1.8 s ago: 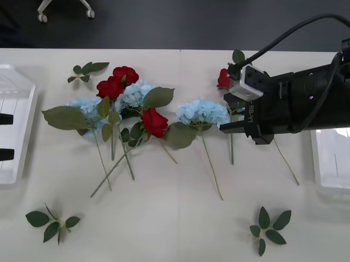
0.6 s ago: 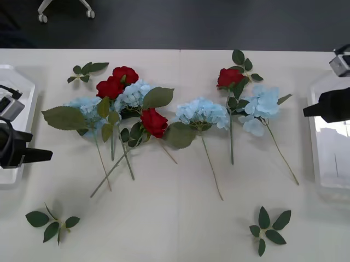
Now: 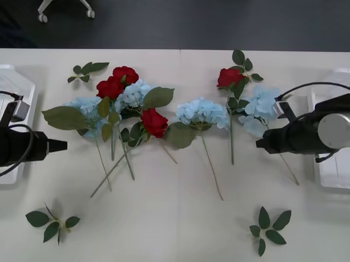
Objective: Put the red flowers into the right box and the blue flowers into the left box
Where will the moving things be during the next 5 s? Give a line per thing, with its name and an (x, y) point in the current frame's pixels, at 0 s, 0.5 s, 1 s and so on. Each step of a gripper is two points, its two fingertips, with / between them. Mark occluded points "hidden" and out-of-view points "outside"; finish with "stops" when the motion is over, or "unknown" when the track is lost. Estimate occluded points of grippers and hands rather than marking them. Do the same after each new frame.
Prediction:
blue hydrangea with large leaf: (85, 122) (85, 122) (85, 122) (85, 122) (85, 122) (86, 122) (72, 110) (61, 100) hidden hidden hidden
blue hydrangea: (265, 117) (264, 116) (264, 114) (264, 114) (264, 114) (263, 114) (270, 113) (281, 98) (295, 60) (299, 34) (240, 48)
red rose with olive leaves: (113, 112) (113, 112) (113, 112) (113, 112) (113, 112) (113, 112) (112, 111) (108, 111) (103, 114) (99, 116) (99, 116)
red rose: (120, 97) (120, 97) (120, 97) (120, 97) (120, 97) (120, 97) (120, 97) (118, 97) (115, 97) stops
robot's left gripper: (64, 146)/(38, 149) (95, 142)/(69, 149) (108, 143)/(80, 147) (107, 146)/(80, 153) (111, 149)/(87, 154) (102, 153)/(101, 153) (101, 148)/(101, 148) (53, 132)/(53, 132) outside outside outside
robot's right gripper: (258, 144)/(272, 142) (255, 149)/(270, 147) (266, 137)/(281, 137) (269, 139)/(284, 139) (262, 140)/(277, 140) (263, 139)/(272, 138) (268, 138)/(268, 138) (295, 131)/(295, 131) (323, 116)/(323, 116) (288, 76)/(288, 76) (237, 97)/(237, 97)

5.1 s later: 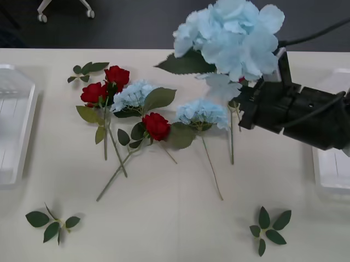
blue hydrangea: (227, 50) (139, 43) (66, 34) (60, 32) (56, 41) (57, 44) (57, 48) (59, 49) (59, 47) (55, 33) (22, 47)
robot's left gripper: outside outside outside (25, 130)/(10, 122) (64, 146)/(56, 123) (92, 140)/(89, 114) (114, 127)/(110, 100) (129, 121)/(127, 108) (128, 113)/(128, 113) (128, 113)/(128, 113) (90, 121)/(90, 121)
robot's right gripper: (225, 89)/(225, 89) (153, 79)/(153, 79) (94, 68)/(94, 68) (87, 63)/(87, 63) (79, 77)/(80, 77) (79, 75)/(79, 75) (82, 85)/(83, 84) (84, 84)/(84, 84) (84, 84)/(84, 84) (75, 94)/(97, 62) (139, 103)/(155, 75)

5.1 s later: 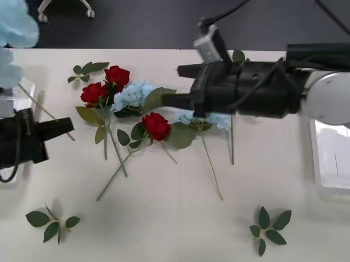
blue hydrangea: (14, 52) hidden hidden hidden hidden hidden (10, 101) (10, 106) stops
red rose: (234, 100) (234, 100) (234, 100) (234, 100) (234, 100) (234, 100) (234, 100) (234, 100) (234, 100) (236, 100) (247, 94)
robot's left gripper: (73, 123)/(73, 123) outside outside outside outside outside outside (13, 128)/outside (53, 117)/(24, 133) (72, 105)/(41, 118) (90, 110)/(59, 118)
robot's right gripper: (160, 98)/(174, 72) (234, 87)/(243, 75) (216, 74)/(235, 75) (198, 91)/(221, 94) (203, 94)/(226, 104) (219, 96)/(241, 107) (219, 108)/(240, 119) (219, 114)/(240, 122) (220, 118)/(242, 125) (231, 120)/(236, 121) (233, 117)/(234, 118)

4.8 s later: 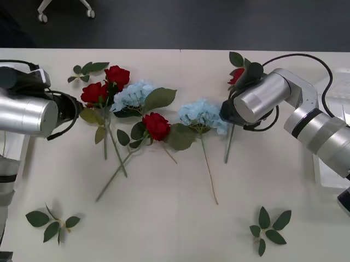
red rose: (239, 100) (260, 84) (288, 68) (321, 57) hidden hidden hidden hidden hidden hidden hidden
red rose with olive leaves: (99, 116) (99, 116) (99, 116) (99, 116) (99, 116) (101, 111) (106, 98) (112, 86) (115, 69) (117, 57) (114, 62)
robot's left gripper: (79, 106)/(48, 117) (105, 115)/(77, 122) (117, 115)/(91, 119) (118, 119)/(97, 122) (111, 124)/(103, 125) (108, 124)/(108, 124) (108, 105)/(108, 105) (111, 102)/(111, 102) (125, 98)/(125, 98) (123, 92)/(123, 92) (118, 111)/(119, 110)
robot's right gripper: (233, 119)/(233, 119) (243, 108)/(243, 108) (280, 87)/(281, 87) outside outside outside outside outside outside (307, 109)/(327, 100) (255, 164)/(268, 142)

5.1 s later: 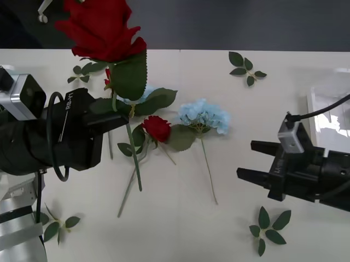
red rose with olive leaves: (114, 63) (140, 68) (140, 69) (142, 70) (144, 70) (146, 69) (170, 60) (200, 52) hidden hidden hidden
robot's left gripper: (124, 113)/(124, 113) (138, 114)/(138, 113) (137, 114)/(137, 114) (137, 114)/(137, 114) (137, 114)/(137, 114) (137, 114)/(137, 113) (136, 139)/(138, 91) (136, 143)/(139, 88) (152, 132)/(137, 87) (113, 121)/(88, 91) (87, 121)/(58, 107)
robot's right gripper: (237, 170)/(248, 147) (174, 164)/(185, 141) (155, 164)/(167, 140) (131, 163)/(144, 138) (121, 151)/(129, 139) (124, 147)/(125, 146) (134, 145)/(134, 145) (201, 110)/(201, 110) (297, 76)/(297, 75) outside outside

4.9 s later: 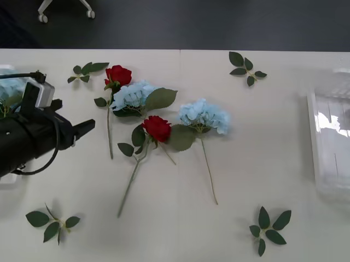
red rose: (113, 96) (113, 96) (113, 96) (113, 96) (113, 96) (113, 96) (113, 96) (111, 95) (109, 95) (116, 81) (126, 67)
robot's left gripper: (92, 122)/(63, 104) (76, 119)/(43, 115) (85, 112)/(52, 115) (96, 104)/(66, 107) (103, 101)/(76, 105) (115, 104)/(87, 104) (121, 107)/(93, 107) (114, 110)/(98, 110) (106, 110)/(106, 110) (112, 82)/(112, 82) (122, 78)/(121, 78)
robot's right gripper: outside outside outside outside outside outside outside outside (329, 137)/(340, 128) (281, 155)/(292, 145) (228, 165)/(237, 154)

